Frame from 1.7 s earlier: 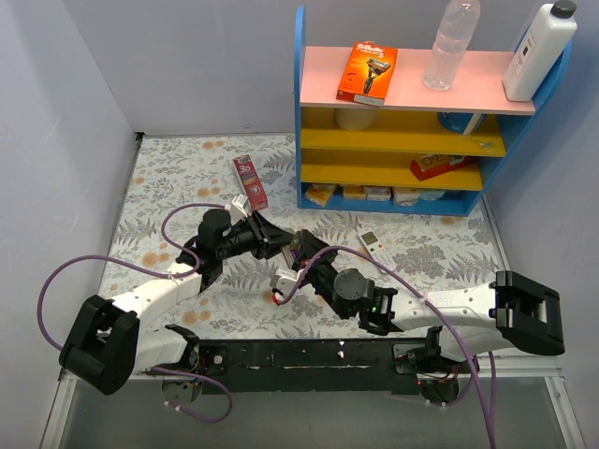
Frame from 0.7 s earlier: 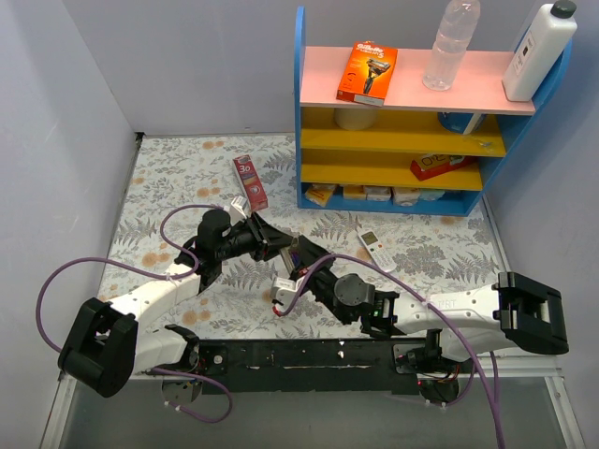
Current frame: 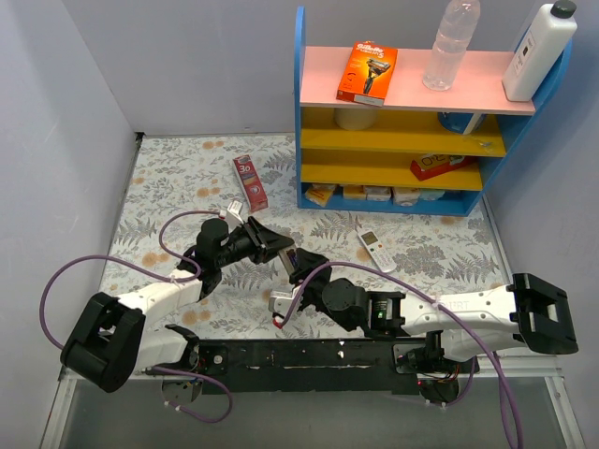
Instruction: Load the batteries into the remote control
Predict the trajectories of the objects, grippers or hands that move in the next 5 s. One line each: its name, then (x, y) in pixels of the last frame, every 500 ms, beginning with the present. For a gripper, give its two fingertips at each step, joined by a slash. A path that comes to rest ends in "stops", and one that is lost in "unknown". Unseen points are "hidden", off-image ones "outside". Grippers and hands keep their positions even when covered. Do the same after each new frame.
white and grey remote control: (289, 258) (292, 247) (291, 254) (282, 260) (268, 264) (263, 269) stops
grey battery cover: hidden hidden (322, 295) (326, 294) (332, 293) (337, 293) hidden (319, 283) hidden hidden hidden
blue and purple batteries: (293, 262) hidden hidden hidden (270, 270) stops
robot's left gripper: (291, 244)/(293, 240) (290, 235)/(292, 231) (291, 238)/(293, 235) (283, 242)/(286, 239) (261, 249)/(266, 247) (258, 256)/(263, 254) stops
robot's right gripper: (294, 264)/(296, 251) (295, 279)/(296, 255) (289, 272)/(304, 235) (317, 278)/(339, 260) (325, 293)/(344, 278) (324, 300)/(350, 292) (318, 299)/(343, 297) (301, 276)/(323, 272) (311, 280)/(332, 275) (311, 288)/(326, 286) (318, 291)/(327, 289)

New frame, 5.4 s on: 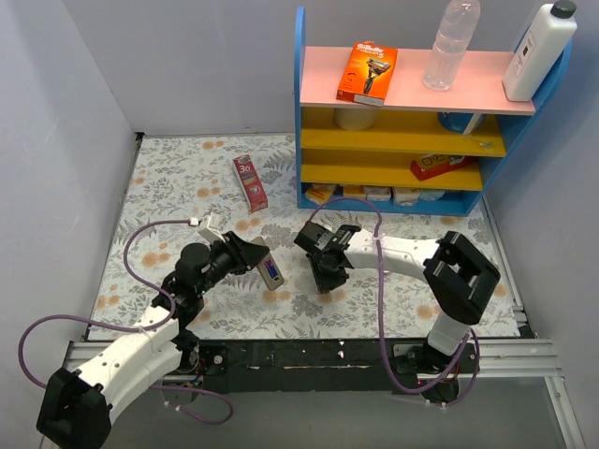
white and grey remote control: (267, 264) (276, 262) (284, 260) (285, 259) stops
robot's left gripper: (263, 249)/(268, 247) (274, 248)/(277, 247) (281, 243)/(284, 242) (282, 241)/(285, 240) (282, 241)/(285, 240) (282, 242)/(285, 242) (282, 241)/(284, 240) (282, 242)/(284, 241) (281, 243)/(283, 240) (281, 243)/(282, 240) (282, 237)/(282, 235)
robot's right gripper: (322, 290)/(329, 288) (306, 259)/(312, 255) (296, 272)/(302, 266) (293, 269)/(299, 263) (294, 269)/(300, 264) (293, 272)/(299, 266) (291, 270)/(298, 265) (290, 271)/(298, 264) (282, 272)/(297, 259) (280, 268)/(304, 250) (291, 262)/(310, 255)

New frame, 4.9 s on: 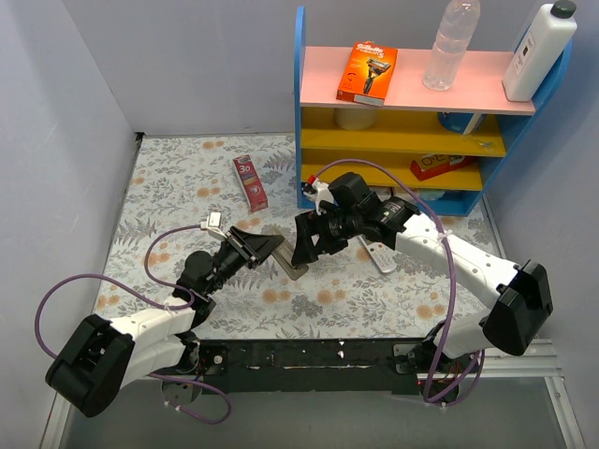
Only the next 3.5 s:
white and grey remote control: (287, 256) (285, 252) (292, 248) (327, 239) (343, 248) (340, 259) stops
robot's left gripper: (281, 238)/(282, 235) (282, 234)/(282, 233) (282, 236)/(282, 232) (238, 239)/(259, 223) (204, 239)/(231, 220) (170, 233)/(200, 212) (148, 236)/(176, 213) (147, 242)/(175, 218)
robot's right gripper: (292, 262)/(312, 253) (290, 266)/(296, 264) (293, 263)/(297, 262) (332, 263)/(339, 260) (344, 273)/(357, 264) (324, 256)/(351, 246) (409, 221)/(444, 230) (433, 222)/(468, 235)

